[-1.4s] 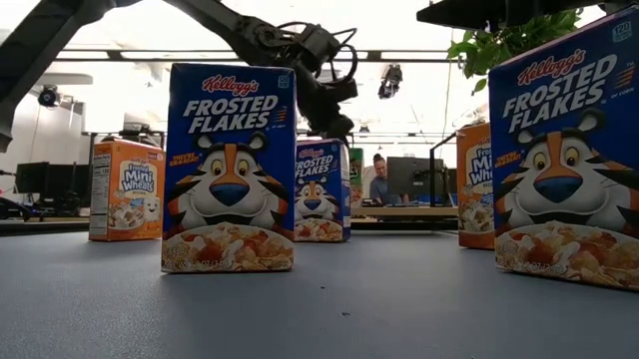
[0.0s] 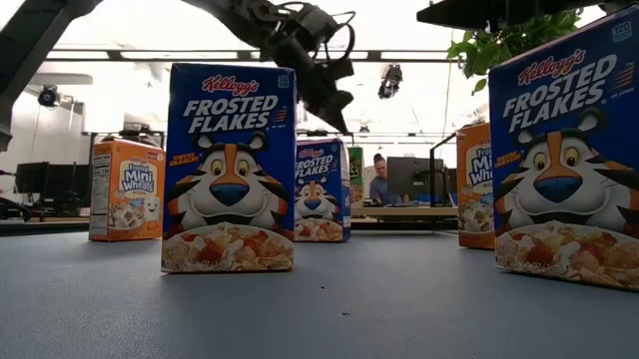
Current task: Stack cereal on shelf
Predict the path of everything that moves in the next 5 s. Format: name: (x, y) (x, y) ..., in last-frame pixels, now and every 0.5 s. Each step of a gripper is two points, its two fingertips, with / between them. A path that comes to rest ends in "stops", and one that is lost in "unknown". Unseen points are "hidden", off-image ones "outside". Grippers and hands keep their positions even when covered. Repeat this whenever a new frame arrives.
robot's left gripper: (342, 126)/(342, 126) (331, 46)/(331, 46) (258, 7)/(258, 7) (226, 12)/(226, 12) (225, 25)/(225, 25) (225, 26)/(225, 26) (224, 31)/(224, 31) stops
robot's right gripper: (415, 17)/(415, 17) (407, 25)/(407, 25) (352, 64)/(352, 64) (346, 127)/(346, 127) (349, 153)/(349, 153) (350, 152)/(350, 152) (356, 159)/(356, 159) (337, 170)/(337, 170) (342, 175)/(342, 175) (346, 175)/(346, 175) (350, 174)/(350, 174)

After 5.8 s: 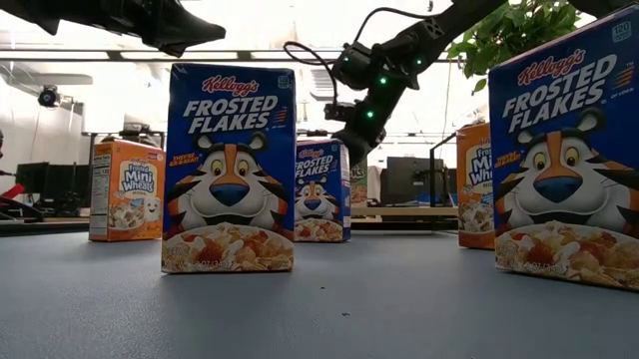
blue Frosted Flakes box: (318, 190) (318, 190) (318, 190) (318, 190) (318, 190) (318, 190) (318, 190) (324, 189) (352, 182) (379, 174) (391, 172)
robot's left gripper: (223, 34)/(223, 34) (223, 33)/(223, 33) (223, 33)/(223, 33) (222, 40)/(222, 40) (218, 58)/(218, 58) (219, 57)/(219, 57) (220, 54)/(220, 54) stops
robot's right gripper: (340, 173)/(340, 173) (338, 171)/(338, 171) (338, 170)/(338, 170) (337, 145)/(337, 145) (312, 91)/(312, 91) (326, 121)/(333, 125) (318, 145)/(332, 150) (321, 155)/(328, 158) (341, 124)/(345, 125) (389, 140)/(395, 140) (390, 147)/(398, 146)

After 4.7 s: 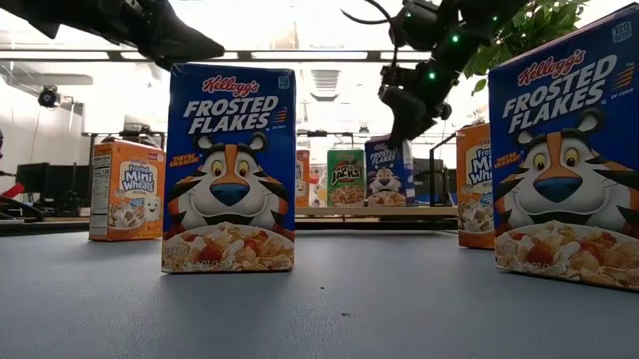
blue Frosted Flakes box: (390, 172) (392, 172) (392, 172) (389, 175) (394, 175) (396, 176) (398, 177) stops
robot's right gripper: (390, 149)/(397, 147) (385, 130)/(394, 130) (391, 128)/(392, 128) (393, 144)/(393, 144) (396, 135)/(396, 135) (386, 149)/(386, 149) (397, 176)/(397, 176) (393, 172)/(393, 172) (398, 181)/(398, 181) (405, 181)/(405, 181) (398, 181)/(398, 181)

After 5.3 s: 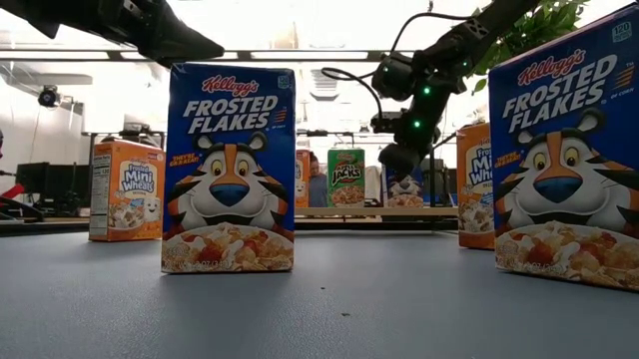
orange Mini Wheats box: (128, 190) (128, 190) (128, 190) (128, 190) (128, 190) (128, 190) (128, 190) (127, 189) (141, 166) (217, 89) (278, 150)
robot's left gripper: (221, 52)/(221, 52) (222, 51)/(222, 51) (222, 51)/(222, 51) (221, 52)/(221, 52) (193, 96)/(193, 96) (133, 142)/(133, 140) (138, 138)/(141, 132) (126, 166)/(132, 163) (133, 158)/(135, 156) (222, 52)/(218, 47) (280, 111)/(277, 112)
robot's right gripper: (397, 180)/(397, 180) (372, 174)/(372, 174) (348, 154)/(348, 154) (346, 157)/(346, 157) (355, 130)/(355, 130) (347, 106)/(347, 106) (347, 106)/(347, 106) (347, 106)/(347, 106) (348, 107)/(348, 107) (375, 102)/(375, 102) (383, 89)/(383, 89)

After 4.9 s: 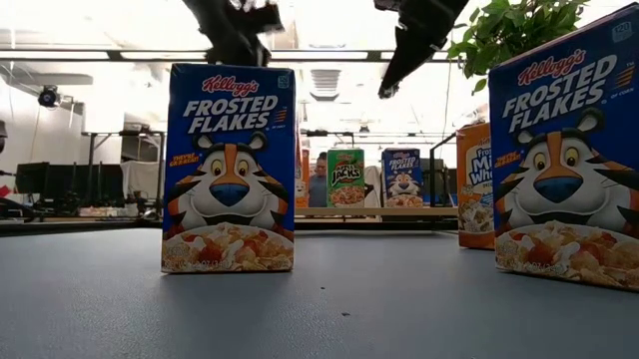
blue Frosted Flakes box: (230, 169) (230, 169) (230, 169) (230, 169) (230, 169) (230, 169) (230, 169) (230, 169) (254, 157) (311, 129) (367, 135)
orange Mini Wheats box: (278, 148) (280, 158) (283, 168) (285, 174) stops
robot's left gripper: (273, 101)/(270, 102) (287, 143)/(285, 144) (286, 149)/(284, 150) (290, 142)/(287, 143) (289, 100)/(286, 95) outside outside stops
robot's right gripper: (382, 89)/(382, 89) (384, 92)/(384, 92) (384, 92)/(384, 92) (384, 92)/(384, 92) (383, 80)/(383, 80) (347, 36)/(347, 36) (282, 29)/(281, 52) (261, 67)/(261, 103) (267, 90)/(267, 105) (305, 53)/(302, 65) (384, 114)/(384, 114)

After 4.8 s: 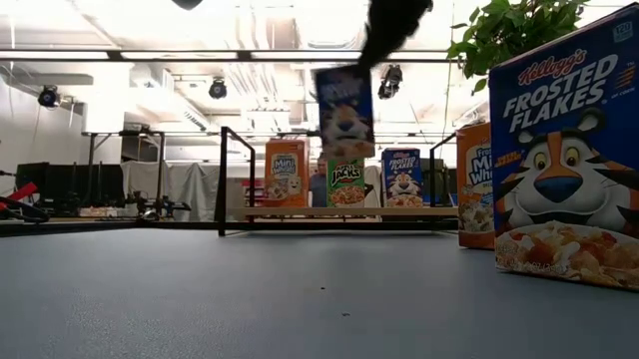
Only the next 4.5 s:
blue Frosted Flakes box: (345, 113) (398, 168) (396, 173) (395, 163) (392, 173) (392, 173) (393, 173) (393, 173) (409, 174) (409, 174)
robot's right gripper: (356, 76)/(355, 79) (401, 136)/(403, 135) (403, 147)/(405, 145) (393, 131)/(397, 130) (396, 146)/(400, 145) (396, 146)/(402, 146) (384, 120)/(392, 123) (387, 138)/(388, 138) (404, 136)/(404, 136) (419, 133)/(419, 133)

